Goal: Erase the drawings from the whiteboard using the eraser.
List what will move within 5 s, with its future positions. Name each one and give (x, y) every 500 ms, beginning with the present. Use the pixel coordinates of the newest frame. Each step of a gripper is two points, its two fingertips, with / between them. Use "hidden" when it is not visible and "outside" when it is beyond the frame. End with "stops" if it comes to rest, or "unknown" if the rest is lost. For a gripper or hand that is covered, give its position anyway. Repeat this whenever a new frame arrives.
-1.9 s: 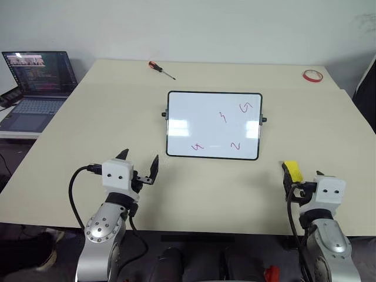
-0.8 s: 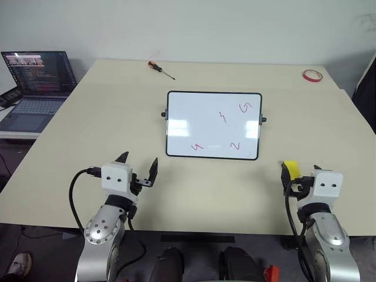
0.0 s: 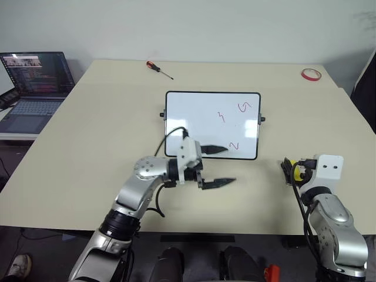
yellow whiteboard eraser: (293, 172) (293, 172) (293, 172) (292, 171) (287, 155) (279, 129) (268, 111) (251, 108) (244, 106) (246, 108) (248, 110)
left gripper: (228, 149)/(236, 179) (236, 159)/(240, 189) (237, 161)/(240, 191) (237, 162)/(240, 192) (229, 149)/(237, 176) (217, 127)/(230, 149) (211, 118)/(228, 139) stops
right gripper: (281, 163)/(286, 158) (277, 165)/(300, 164) (275, 166)/(304, 166) (281, 165)/(299, 166) (277, 150)/(294, 151) (270, 124)/(286, 126) (259, 106)/(275, 109) (242, 103)/(258, 105) (234, 102)/(250, 103) (237, 106)/(253, 105) (240, 109)/(256, 107)

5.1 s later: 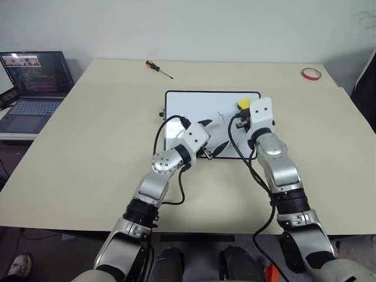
yellow whiteboard eraser: (247, 107) (252, 108) (261, 116) (255, 110) (255, 112) (258, 123) (246, 119) (229, 109) (228, 117) (239, 132) (247, 135)
left gripper: (212, 120)/(229, 140) (212, 120)/(230, 140) (214, 120)/(231, 140) (215, 120)/(232, 140) (214, 120)/(231, 140) (214, 120)/(232, 140) (202, 124)/(221, 143) (184, 130)/(204, 146) (187, 128)/(207, 145) (189, 126)/(209, 143) (190, 133)/(210, 150)
right gripper: (238, 106)/(254, 105) (243, 107)/(259, 105) (251, 115)/(267, 113) (245, 109)/(261, 107) (245, 110)/(261, 108) (248, 121)/(264, 119) (236, 116)/(251, 115) (219, 106)/(233, 105) (218, 117)/(232, 113) (229, 132)/(244, 127) (236, 133)/(251, 132)

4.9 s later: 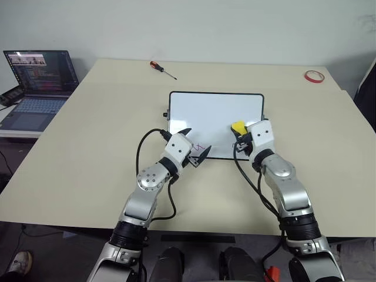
yellow whiteboard eraser: (241, 129) (268, 159) (270, 168) (247, 145) (238, 150) (248, 159) (240, 145) (242, 145) (257, 155) (253, 144) (271, 162)
left gripper: (192, 129)/(211, 145) (186, 151)/(205, 169) (188, 155)/(207, 173) (189, 143)/(208, 162) (187, 143)/(206, 162) (189, 142)/(207, 161) (190, 142)/(209, 161) (190, 142)/(209, 160) (194, 142)/(213, 160) (192, 147)/(211, 166) (182, 147)/(202, 164)
right gripper: (231, 128)/(246, 126) (256, 155)/(271, 153) (257, 163)/(273, 162) (236, 144)/(250, 139) (230, 153)/(239, 145) (241, 162)/(250, 153) (232, 147)/(242, 139) (234, 147)/(244, 139) (249, 157)/(259, 149) (241, 139)/(257, 138) (259, 156)/(275, 156)

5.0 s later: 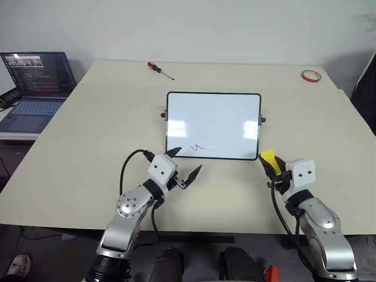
yellow whiteboard eraser: (271, 162) (259, 154) (251, 150) (236, 143) (206, 142) (200, 144) (196, 150) (223, 151) (207, 150) (206, 150) (212, 149)
left gripper: (182, 147)/(202, 164) (169, 152)/(191, 166) (161, 151)/(183, 164) (160, 156)/(183, 167) (166, 149)/(189, 162) (168, 153)/(190, 165) (167, 152)/(190, 164) (171, 148)/(194, 162) (171, 152)/(193, 165) (170, 154)/(193, 166) (175, 151)/(198, 164)
right gripper: (259, 156)/(275, 156) (247, 149)/(263, 148) (240, 146)/(256, 145) (224, 140)/(239, 136) (197, 143)/(209, 136) (193, 147)/(202, 138) (190, 153)/(197, 144) (217, 155)/(221, 144) (201, 154)/(205, 142) (200, 154)/(202, 142) (204, 152)/(211, 142)

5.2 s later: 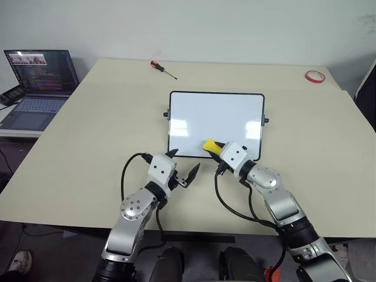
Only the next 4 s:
yellow whiteboard eraser: (214, 147) (257, 154) (301, 165) (297, 165) (293, 166) stops
left gripper: (179, 149)/(200, 163) (207, 151)/(221, 173) (236, 157)/(239, 186) (235, 157)/(238, 187) (234, 158)/(237, 187) (233, 157)/(236, 186) (232, 155)/(235, 184) (230, 153)/(234, 183) (162, 127)/(183, 142)
right gripper: (205, 150)/(215, 142) (247, 154)/(261, 150) (293, 164)/(308, 163) (288, 164)/(304, 163) (283, 164)/(300, 163) (282, 163)/(301, 162) (280, 160)/(303, 160) (279, 158)/(305, 159) (281, 160)/(293, 154)

